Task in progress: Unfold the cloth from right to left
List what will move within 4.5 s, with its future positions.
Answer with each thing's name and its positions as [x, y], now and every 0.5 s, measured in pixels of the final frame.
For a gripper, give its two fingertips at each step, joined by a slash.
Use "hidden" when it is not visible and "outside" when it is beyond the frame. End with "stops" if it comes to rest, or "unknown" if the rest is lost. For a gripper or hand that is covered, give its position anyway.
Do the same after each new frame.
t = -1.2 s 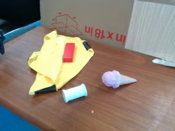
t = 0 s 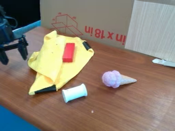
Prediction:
yellow cloth: [58, 61] [58, 61] [58, 61] [58, 61] [57, 61] [52, 62] [44, 62] [37, 61] [31, 62] [26, 63]
red rectangular block: [69, 53] [69, 53] [69, 53] [69, 53] [69, 53] [69, 53] [69, 53] [69, 53] [64, 53] [59, 54]
black robot gripper: [6, 65]/[25, 60] [13, 64]/[32, 59] [17, 63]/[32, 59] [22, 62]/[31, 59] [26, 61]/[30, 59] [11, 57]/[15, 56] [0, 56]/[2, 54] outside outside outside

